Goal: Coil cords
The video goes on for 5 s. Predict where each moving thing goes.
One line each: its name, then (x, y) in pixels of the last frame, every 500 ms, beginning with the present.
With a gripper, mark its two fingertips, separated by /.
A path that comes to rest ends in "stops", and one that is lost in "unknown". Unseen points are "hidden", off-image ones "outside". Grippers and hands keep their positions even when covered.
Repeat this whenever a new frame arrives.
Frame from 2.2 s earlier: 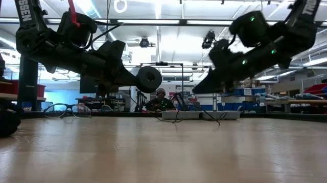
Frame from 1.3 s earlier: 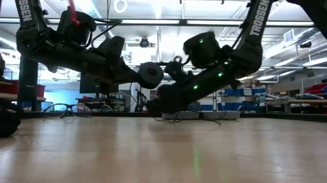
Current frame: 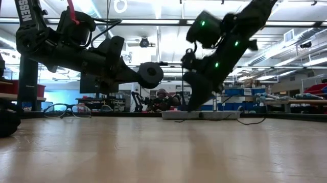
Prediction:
gray spool: (150, 75) (149, 83) (150, 86) (151, 89) (154, 79) (157, 71) (160, 64) (160, 63) (160, 63) (151, 66) (153, 78)
thin black cord: (217, 107) (225, 99) (214, 100) (203, 100) (192, 110) (204, 113) (193, 114) (189, 115) (190, 115) (197, 111) (201, 94)
robot's left gripper: (142, 79)/(142, 79) (141, 86)/(141, 86) (138, 91)/(138, 91) (144, 90)/(144, 90) (147, 80)/(147, 80) (149, 75)/(149, 75) (152, 68)/(152, 68) (152, 67)/(152, 67) (152, 67)/(152, 67) (141, 69)/(141, 69) (143, 82)/(143, 82)
robot's right gripper: (188, 111)/(188, 111) (186, 87)/(186, 87) (177, 67)/(177, 67) (143, 69)/(143, 69) (154, 110)/(154, 110) (191, 120)/(192, 121) (195, 109)/(195, 109) (167, 104)/(169, 106) (154, 115)/(155, 116) (179, 113)/(179, 113) (181, 76)/(181, 76)

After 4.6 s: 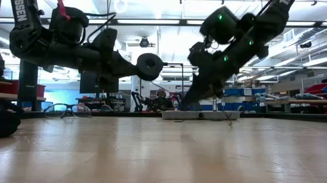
gray spool: (149, 67) (154, 81) (158, 77) (149, 68) (140, 61) (140, 61) (140, 62) (140, 63) (144, 72) (151, 82) (154, 72)
thin black cord: (198, 109) (201, 90) (187, 99) (180, 106) (176, 111) (173, 112) (169, 112) (172, 112) (191, 88) (179, 73) (163, 97)
robot's left gripper: (141, 71)/(141, 71) (145, 84)/(145, 84) (150, 84)/(150, 84) (149, 62)/(149, 62) (133, 66)/(133, 66) (132, 67)/(132, 67) (133, 66)/(133, 66) (133, 66)/(133, 66) (134, 76)/(134, 76) (144, 86)/(144, 86) (147, 78)/(147, 78)
robot's right gripper: (182, 104)/(182, 104) (175, 69)/(175, 69) (142, 70)/(143, 70) (160, 102)/(161, 102) (205, 115)/(205, 115) (180, 94)/(181, 95) (153, 111)/(155, 109) (162, 121)/(162, 120) (185, 81)/(185, 81) (163, 58)/(163, 58) (143, 87)/(143, 87)

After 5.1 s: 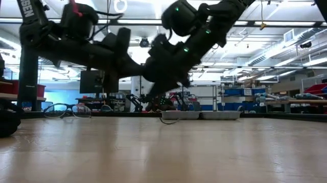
gray spool: (154, 69) (138, 63) (138, 64) (138, 65) (138, 65) (138, 63) (139, 68) (147, 83) (153, 90) (153, 82) (149, 78)
thin black cord: (160, 103) (181, 99) (148, 113) (149, 113) (149, 113) (150, 113) (171, 102) (185, 79) (179, 66) (156, 78) (167, 90)
robot's left gripper: (147, 72)/(147, 72) (131, 67)/(131, 67) (130, 68)/(130, 68) (130, 69)/(130, 69) (131, 69)/(131, 69) (131, 67)/(131, 67) (131, 69)/(131, 69) (138, 85)/(138, 85) (144, 91)/(144, 91) (146, 83)/(146, 83) (143, 74)/(143, 74)
robot's right gripper: (149, 96)/(150, 96) (194, 111)/(195, 111) (219, 89)/(220, 90) (175, 91)/(176, 92) (138, 104)/(142, 104) (143, 122)/(147, 121) (178, 115)/(178, 115) (183, 79)/(184, 79) (169, 65)/(169, 65) (143, 79)/(143, 79) (167, 112)/(168, 112)

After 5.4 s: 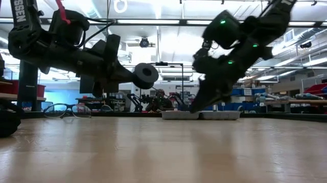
gray spool: (145, 76) (145, 76) (146, 76) (146, 76) (146, 76) (145, 81) (145, 84) (150, 82) (154, 74) (152, 70) (151, 70)
thin black cord: (176, 101) (158, 106) (158, 106) (159, 107) (160, 109) (169, 95) (167, 73) (148, 66) (144, 78) (138, 81) (130, 77)
robot's left gripper: (137, 78)/(137, 78) (137, 78)/(137, 78) (138, 78)/(138, 78) (138, 78)/(138, 78) (138, 78)/(138, 78) (136, 84)/(136, 84) (136, 86)/(136, 86) (144, 83)/(144, 83) (146, 73)/(146, 73) (143, 75)/(143, 75) (143, 73)/(143, 73)
robot's right gripper: (190, 112)/(191, 112) (190, 99)/(191, 99) (163, 92)/(164, 93) (158, 97)/(162, 98) (159, 119)/(162, 119) (177, 110)/(177, 110) (164, 75)/(164, 75) (141, 67)/(141, 67) (143, 83)/(144, 83) (181, 105)/(181, 105) (194, 101)/(195, 101)

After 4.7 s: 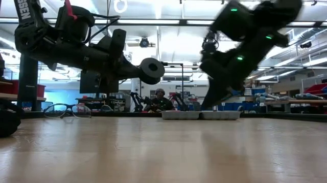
gray spool: (151, 71) (152, 69) (150, 69) (148, 69) (147, 68) (148, 67) (152, 70) (157, 74) (155, 77) stops
thin black cord: (131, 78) (130, 76) (130, 77) (129, 78) (128, 78) (131, 83) (145, 79) (162, 67) (156, 65) (152, 64) (152, 63)
robot's left gripper: (143, 74)/(143, 74) (144, 72)/(144, 72) (141, 71)/(141, 71) (141, 70)/(141, 70) (141, 69)/(141, 69) (142, 68)/(142, 68) (141, 71)/(141, 71) (147, 78)/(147, 78) (151, 83)/(151, 83) (151, 83)/(151, 83) (149, 86)/(149, 86)
robot's right gripper: (202, 109)/(202, 109) (178, 105)/(179, 106) (134, 97)/(140, 102) (121, 71)/(125, 78) (118, 79)/(120, 82) (120, 83)/(121, 84) (158, 93)/(158, 93) (176, 65)/(176, 65) (150, 61)/(150, 61) (147, 59)/(149, 61) (145, 59)/(147, 61)

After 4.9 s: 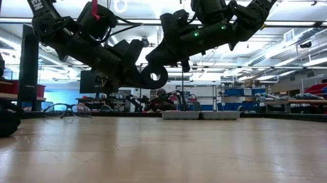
gray spool: (154, 76) (154, 76) (155, 74) (156, 70) (157, 67) (158, 64) stops
thin black cord: (152, 63) (153, 63) (162, 64) (156, 70) (150, 76) (144, 83) stops
robot's left gripper: (150, 84)/(150, 84) (149, 85)/(149, 85) (151, 84)/(151, 84) (153, 79)/(153, 79) (154, 75)/(154, 75) (155, 74)/(155, 74) stops
robot's right gripper: (145, 59)/(147, 61) (142, 53)/(144, 60) (168, 59)/(169, 64) (198, 71)/(200, 75) (153, 91)/(156, 95) (144, 93)/(146, 97) (139, 87)/(141, 91) (140, 86)/(140, 88) (145, 95)/(145, 95) (175, 82)/(175, 82) (161, 99)/(164, 105)

